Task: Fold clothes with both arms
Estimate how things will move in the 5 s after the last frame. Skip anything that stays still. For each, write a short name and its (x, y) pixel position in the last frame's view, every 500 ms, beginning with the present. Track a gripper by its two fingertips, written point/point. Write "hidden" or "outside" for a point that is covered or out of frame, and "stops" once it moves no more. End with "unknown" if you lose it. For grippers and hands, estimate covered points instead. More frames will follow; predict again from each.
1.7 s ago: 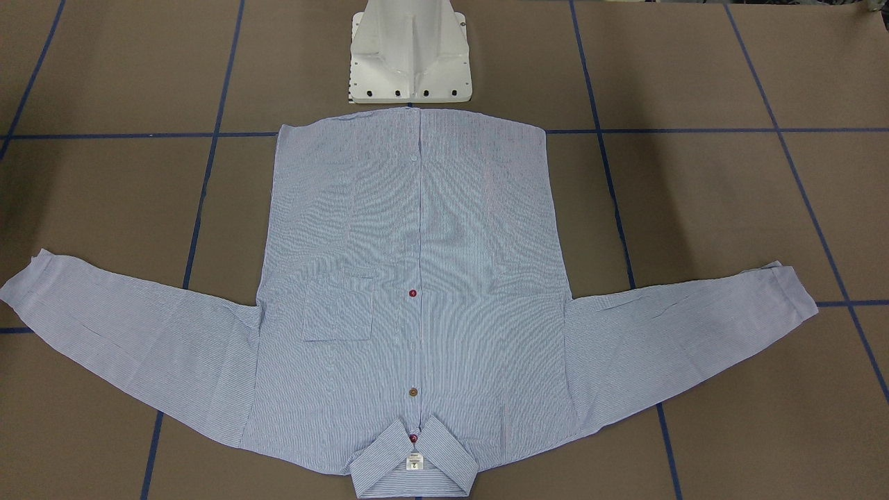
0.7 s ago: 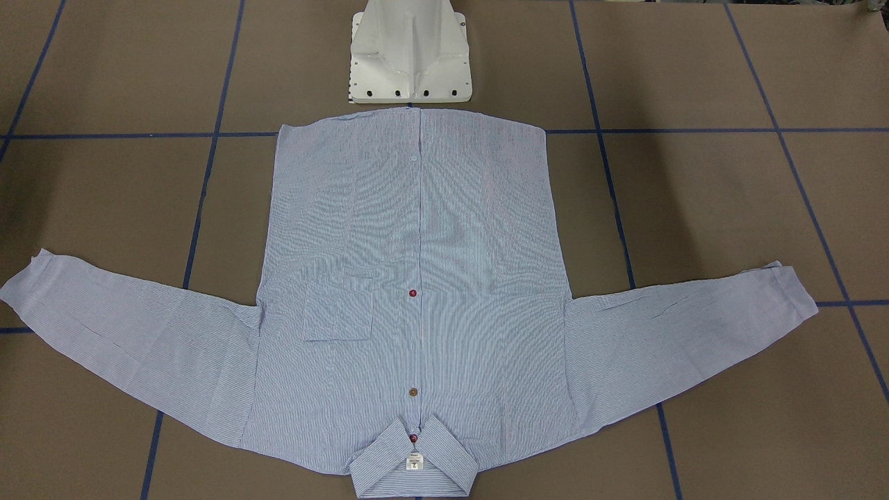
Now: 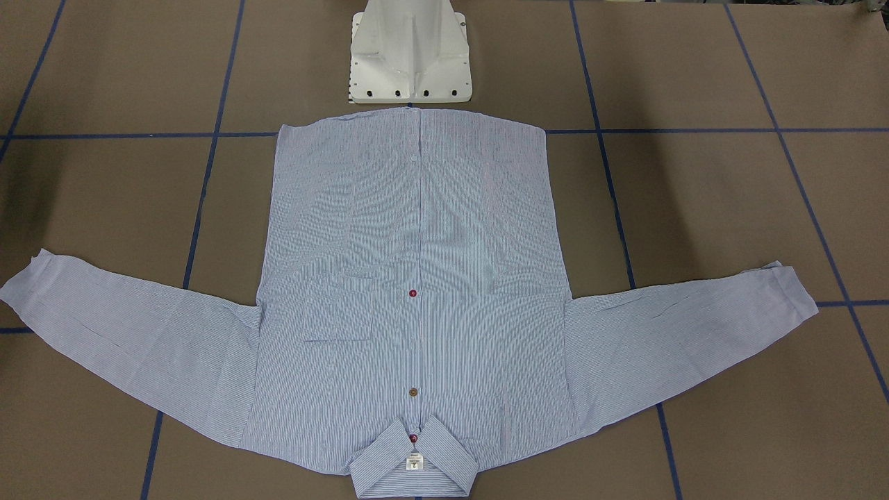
light blue striped shirt: (407, 308) (407, 308) (407, 308) (407, 308) (407, 308) (411, 308) (424, 308) (437, 308) (448, 308) stops
robot's right gripper: outside outside (40, 263)/(5, 250) (58, 269)/(28, 251) (55, 269)/(34, 255) (51, 262)/(50, 261) (94, 271)/(93, 270) (250, 295)/(248, 294) (395, 308)/(393, 308) (465, 307)/(463, 307) (488, 305)/(473, 301)

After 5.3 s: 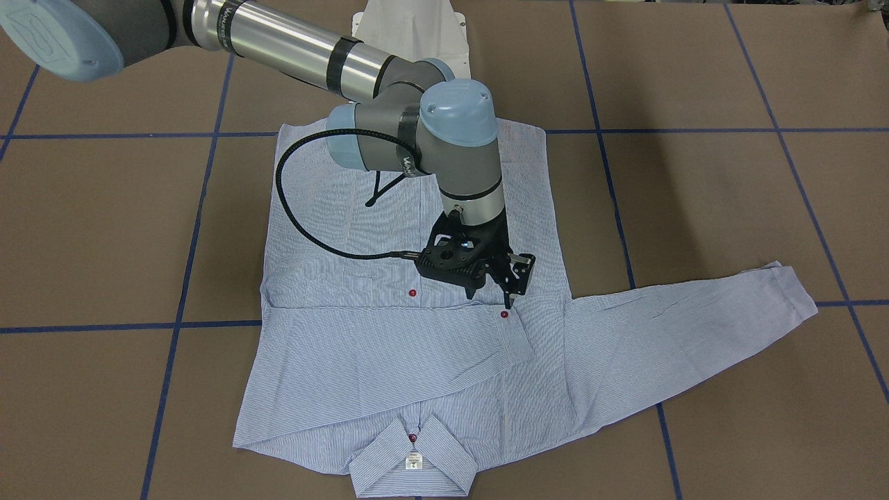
light blue striped shirt: (453, 307) (453, 307) (453, 307) (453, 307) (453, 307) (453, 307) (449, 307) (443, 307) (428, 302) (414, 297) (414, 297)
robot's left gripper: outside outside/(840, 227) (834, 253)/(791, 252) (821, 268)/(781, 270) (805, 272)/(770, 274) (784, 271)/(766, 273) (762, 267)/(761, 267) (664, 288)/(662, 288) (464, 277)/(462, 277) (356, 277)/(354, 277) (358, 274)/(329, 274)
robot's right gripper: (507, 305)/(476, 297) (466, 326)/(415, 309) (366, 321)/(320, 306) (339, 315)/(294, 300) (340, 315)/(294, 299) (339, 315)/(294, 299) (342, 313)/(297, 298) (322, 315)/(277, 299) (194, 326)/(147, 311) (140, 327)/(93, 311) (138, 323)/(92, 307)

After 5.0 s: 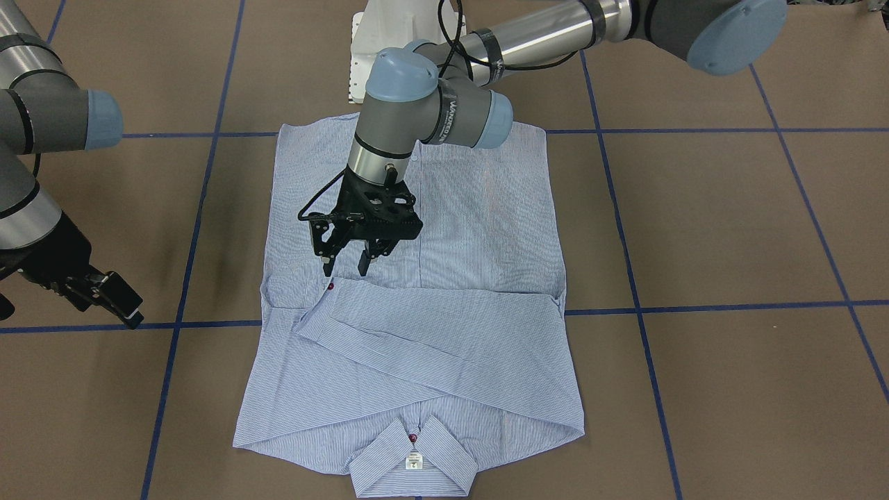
robot's left gripper: (357, 274)/(330, 274) (378, 261)/(324, 258) (454, 250)/(403, 240) (493, 246)/(443, 234) (497, 243)/(448, 232) (499, 243)/(450, 233) (505, 238)/(457, 229) (542, 169)/(499, 165) (559, 134)/(525, 137) (556, 135)/(533, 139) (556, 138)/(535, 142)
robot's right gripper: (138, 323)/(91, 308) (220, 280)/(179, 269) (314, 187)/(277, 174) (312, 134)/(281, 118) (299, 131)/(273, 116) (298, 133)/(274, 118) (288, 127)/(287, 127) stops

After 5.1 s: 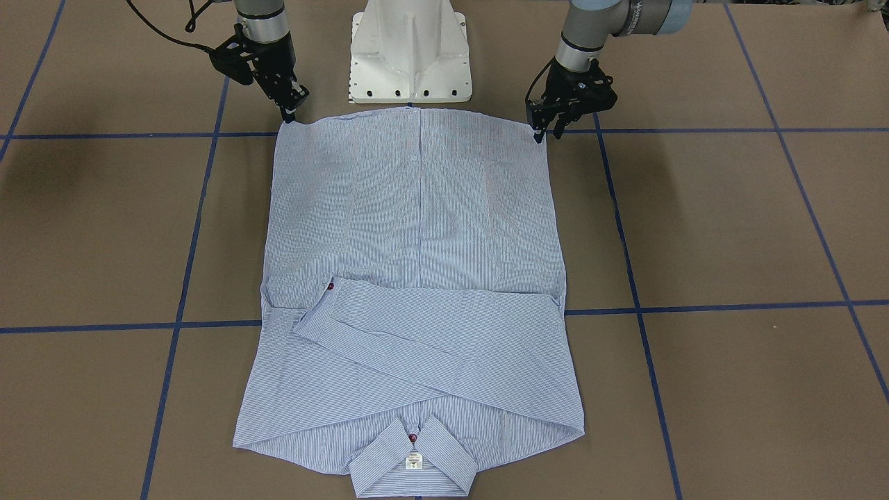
light blue striped shirt: (414, 297) (414, 297) (414, 297) (415, 291) (417, 283) (418, 285) (419, 309) (419, 334) (420, 343) (423, 349) (427, 355)
robot's left gripper: (555, 138)/(536, 142) (550, 137)/(537, 140) (542, 136)/(541, 136) (537, 123)/(537, 123) (540, 89)/(540, 89) (547, 140)/(547, 140) (600, 201)/(599, 201) (603, 246)/(603, 246) (596, 308)/(596, 308) (596, 381)/(596, 381) (609, 403)/(608, 403)
robot's right gripper: (290, 122)/(290, 122) (291, 122)/(290, 122) (291, 122)/(291, 122) (293, 116)/(293, 116) (293, 101)/(293, 101) (277, 131)/(277, 131) (241, 175)/(241, 175) (241, 243)/(241, 243) (236, 299)/(236, 299) (257, 358)/(257, 358) (256, 388)/(254, 386)

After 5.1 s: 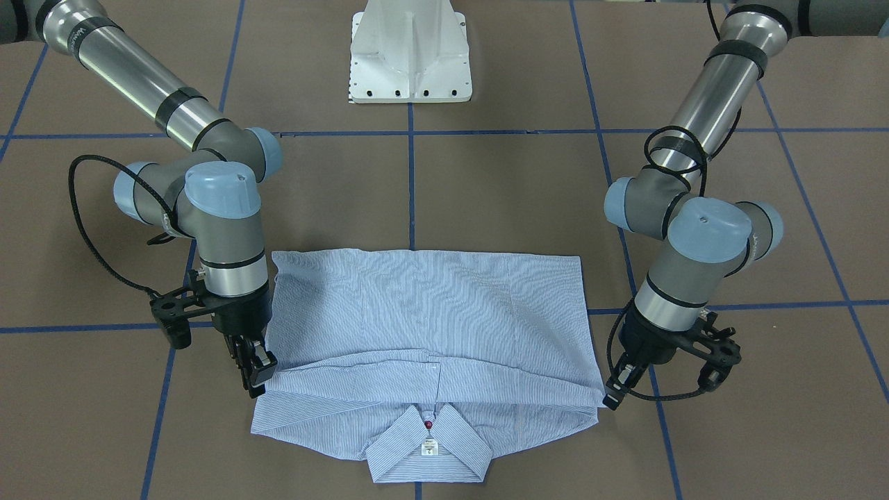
light blue striped shirt: (428, 357) (428, 357) (428, 357) (428, 357) (428, 357) (428, 357) (425, 353) (412, 320) (381, 237) (371, 211) (371, 211)
robot's left gripper: (611, 404)/(609, 406) (636, 414)/(629, 424) (662, 419)/(654, 429) (663, 409)/(655, 419) (665, 409)/(658, 418) (669, 408)/(661, 417) (670, 408)/(662, 417) (664, 406)/(657, 415) (626, 364)/(617, 371) (591, 267)/(578, 271) (557, 227)/(539, 233)
robot's right gripper: (257, 395)/(252, 389) (261, 404)/(241, 374) (275, 309)/(253, 286) (292, 256)/(269, 238) (294, 256)/(272, 239) (294, 271)/(276, 255) (291, 273)/(286, 269) (297, 205)/(297, 204) (311, 86)/(311, 86) (293, 66)/(269, 55) (301, 117)/(265, 100)

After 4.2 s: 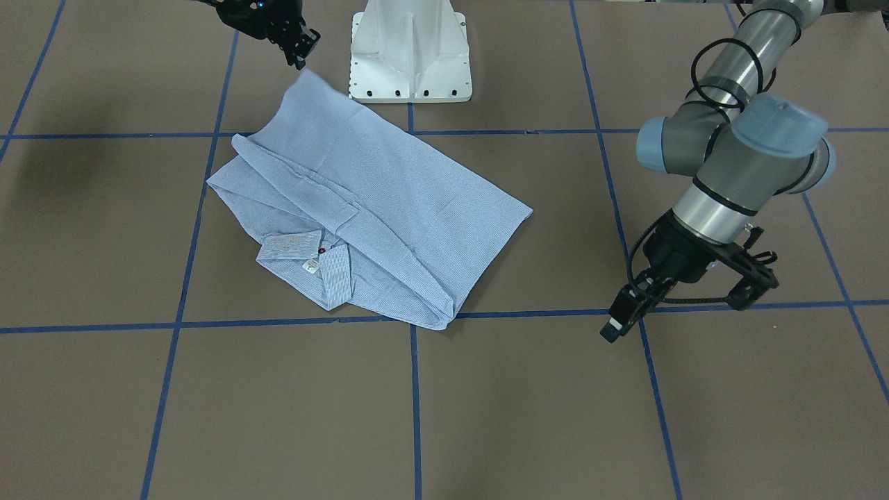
light blue striped shirt: (371, 211) (371, 211) (371, 211) (371, 211) (371, 211) (371, 211) (372, 213) (381, 222) (390, 231) (403, 247) (417, 267)
robot's left gripper: (616, 335)/(607, 340) (582, 249)/(566, 253) (544, 219)/(526, 226) (526, 211)/(507, 219) (526, 209)/(507, 218) (528, 206)/(510, 216) (523, 202)/(507, 212) (513, 203)/(509, 206) (526, 226)/(526, 226) (548, 339)/(548, 339) (567, 383)/(553, 389)
robot's right gripper: (299, 67)/(295, 65) (295, 76)/(263, 61) (300, 141)/(263, 123) (290, 188)/(252, 168) (285, 201)/(248, 179) (284, 204)/(247, 182) (289, 210)/(253, 189) (290, 211)/(254, 190) (290, 213)/(253, 191) (297, 212)/(261, 192) (326, 213)/(291, 196)

